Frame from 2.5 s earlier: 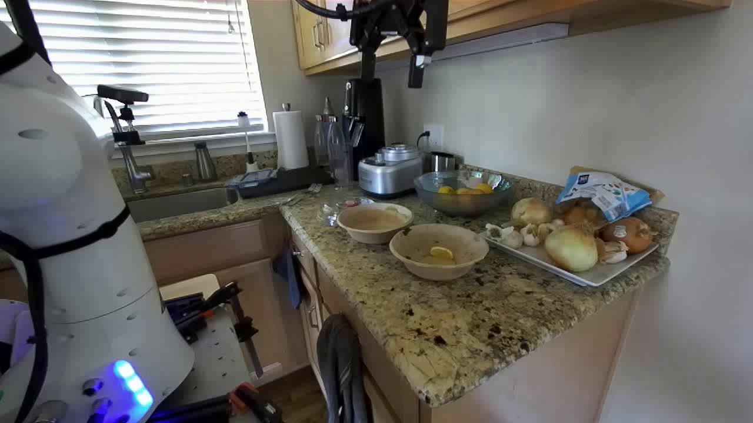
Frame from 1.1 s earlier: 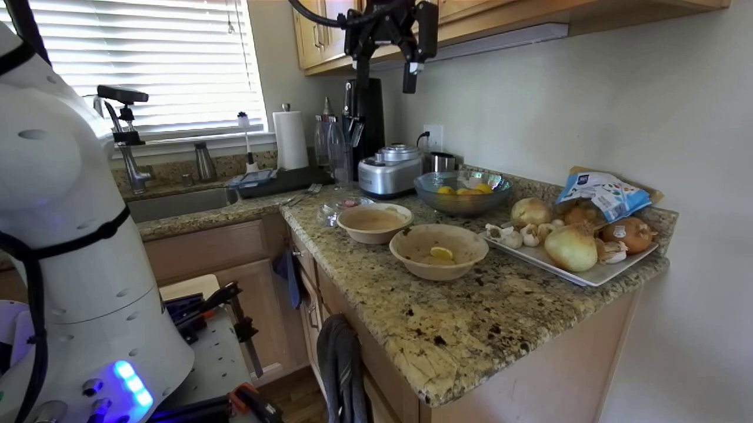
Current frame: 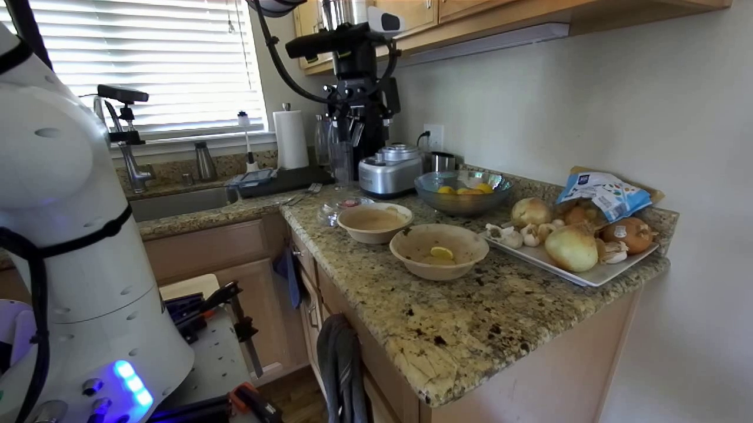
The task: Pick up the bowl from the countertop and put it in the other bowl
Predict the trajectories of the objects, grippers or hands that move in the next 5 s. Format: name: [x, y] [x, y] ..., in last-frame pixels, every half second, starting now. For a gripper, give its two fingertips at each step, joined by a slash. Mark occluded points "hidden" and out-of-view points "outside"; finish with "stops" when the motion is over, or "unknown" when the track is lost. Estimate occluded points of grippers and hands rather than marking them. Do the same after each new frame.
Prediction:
empty beige bowl: [375, 222] [375, 222] [375, 222] [375, 222] [375, 222] [375, 222] [375, 222] [375, 222] [376, 222] [378, 221] [380, 206]
gripper: [385, 139]/[347, 140] [385, 140]/[348, 142] [368, 164]/[336, 166] [361, 176]/[330, 179] [361, 177]/[330, 180] [351, 198]/[322, 200] [348, 209]/[319, 211] [350, 216]/[327, 218] [348, 220]/[340, 221] [348, 217]/[347, 217] [351, 198]/[350, 199]

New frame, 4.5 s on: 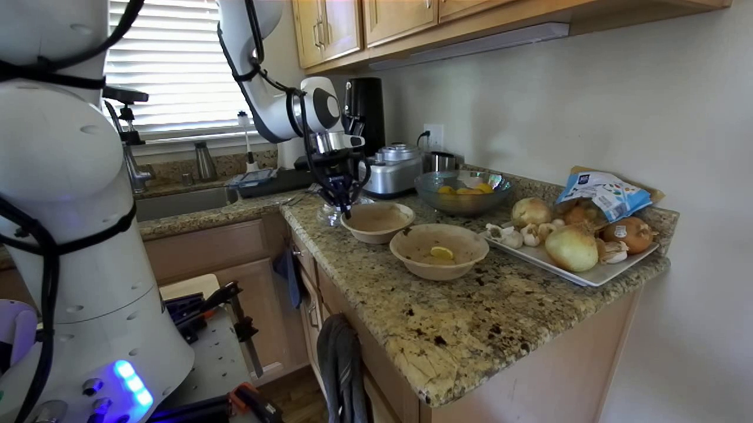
empty beige bowl: [378, 222] [380, 207] [386, 189] [396, 179] [411, 182] [424, 205] [426, 228] [430, 237] [434, 240] stops
gripper: [348, 217]/[347, 218] [351, 200]/[350, 200] [355, 180]/[354, 180] [363, 169]/[361, 169] [379, 171]/[378, 171] [390, 194]/[389, 195] [391, 216]/[390, 216] [396, 224]/[395, 224] [401, 224]/[400, 224] [403, 226]/[397, 228] [395, 201]/[378, 206]

